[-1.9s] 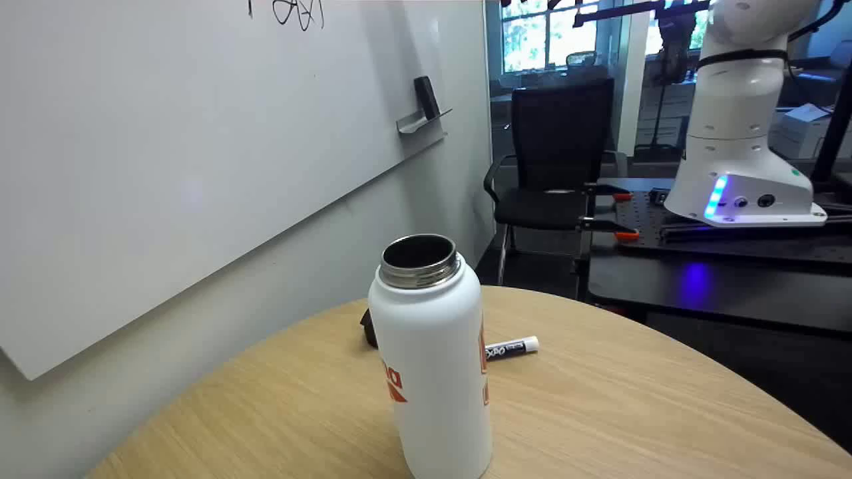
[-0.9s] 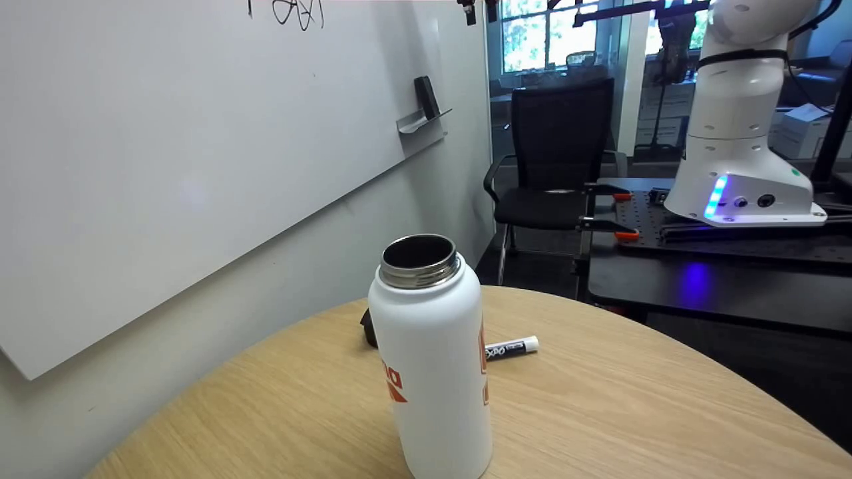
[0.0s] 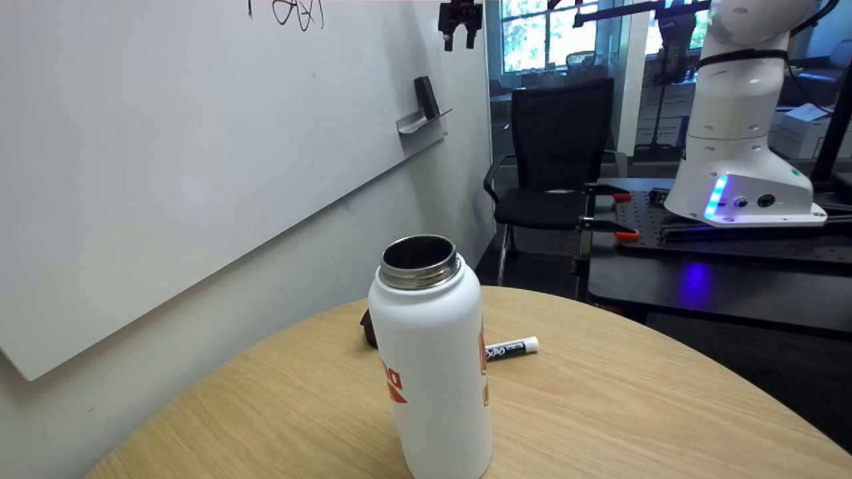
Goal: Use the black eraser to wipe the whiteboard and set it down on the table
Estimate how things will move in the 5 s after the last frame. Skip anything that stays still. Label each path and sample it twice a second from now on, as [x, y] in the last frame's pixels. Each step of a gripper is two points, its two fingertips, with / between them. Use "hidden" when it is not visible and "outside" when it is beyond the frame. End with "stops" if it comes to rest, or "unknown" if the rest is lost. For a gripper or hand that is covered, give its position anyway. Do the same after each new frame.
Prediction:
gripper: [468, 47]/[449, 50] [454, 66]/[437, 67] [459, 76]/[443, 79] [455, 77]/[438, 82] [452, 77]/[436, 84] [446, 81]/[433, 89] [445, 92]/[433, 100] [444, 94]/[433, 101] [443, 100]/[433, 105] [440, 101]/[430, 106] [434, 105]/[428, 108]

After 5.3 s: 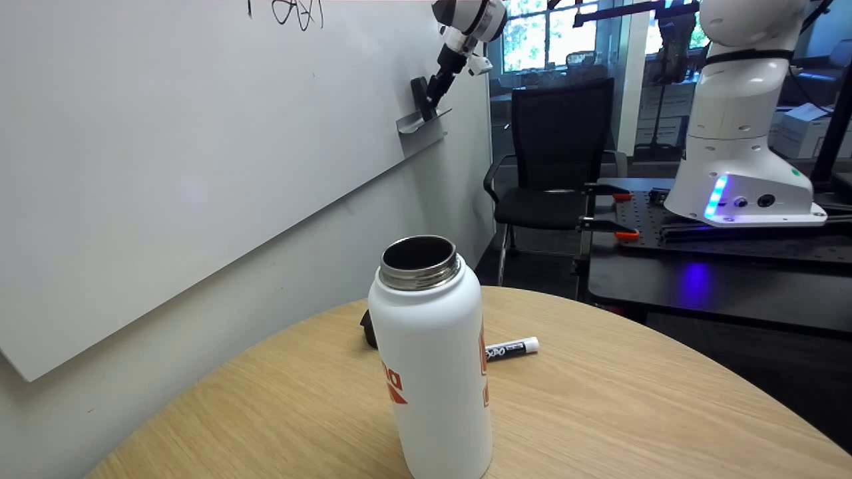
black eraser: [423, 98] [425, 89] [431, 67] [426, 58] [421, 50] [414, 39] [397, 23] [383, 16] [362, 12] [345, 11] [340, 7]
gripper: [434, 105]/[428, 108] [434, 98]/[428, 101] [440, 73]/[437, 77] [442, 71]/[438, 76] [439, 73]/[435, 76] [424, 46]/[419, 50] [400, 23]/[395, 29] [398, 22]/[393, 27] [371, 17]/[362, 19] [356, 19]/[345, 20] [351, 16]/[340, 16]

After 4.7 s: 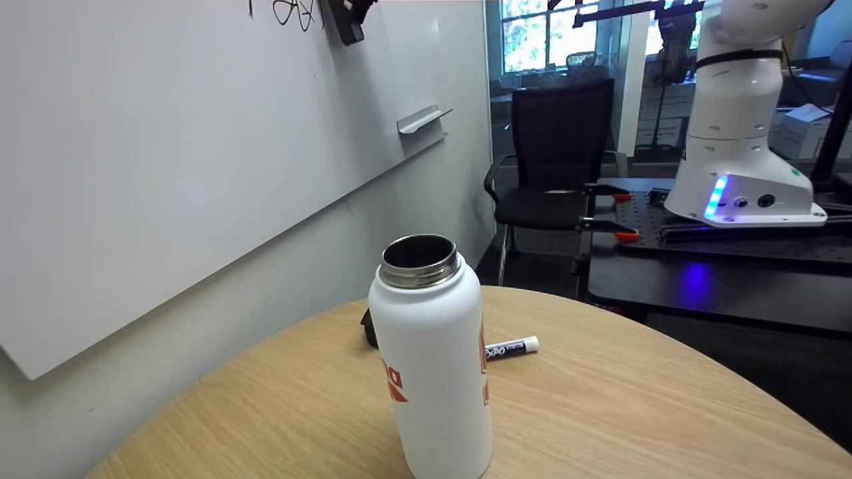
black eraser: [345, 12] [337, 4] [323, 2] [309, 1] [288, 1] [267, 2] [260, 3] [266, 4] [290, 7] [315, 12] [321, 13]
gripper: [355, 19]/[345, 20] [347, 11]/[335, 11] [339, 8]/[326, 7] [324, 3]/[311, 1] [300, 6]/[286, 3] [277, 10]/[263, 7] [273, 11]/[259, 8] [278, 12]/[263, 8] [303, 16]/[288, 13] [328, 21]/[314, 19] [336, 23]/[322, 21]

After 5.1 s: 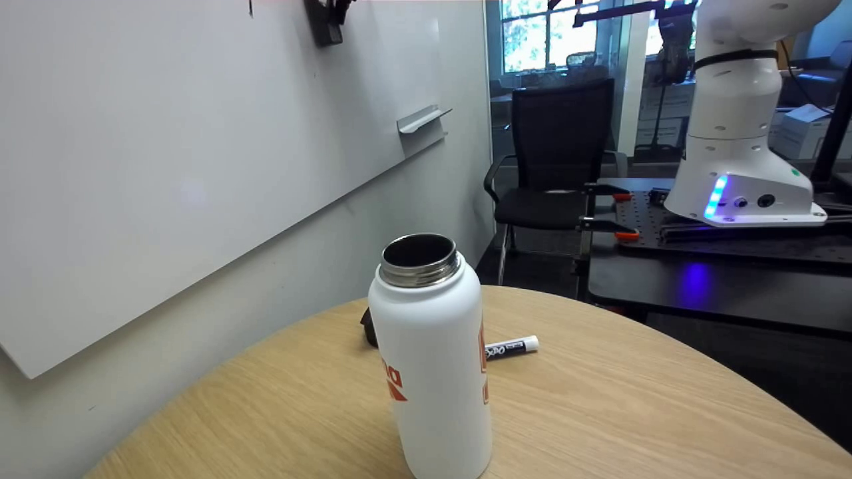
black eraser: [322, 13] [335, 23] [382, 25] [412, 52] [443, 78] [468, 101] [481, 123] [507, 189] [501, 255] [510, 275] [507, 285]
gripper: [336, 22]/[323, 20] [347, 37]/[341, 31] [395, 41]/[395, 28] [402, 49]/[402, 37] [455, 95]/[454, 86] [489, 116]/[490, 108] [504, 132]/[504, 126] [531, 193]/[531, 197] [522, 254]/[518, 263] [531, 271]/[528, 283] [531, 282]/[526, 296]

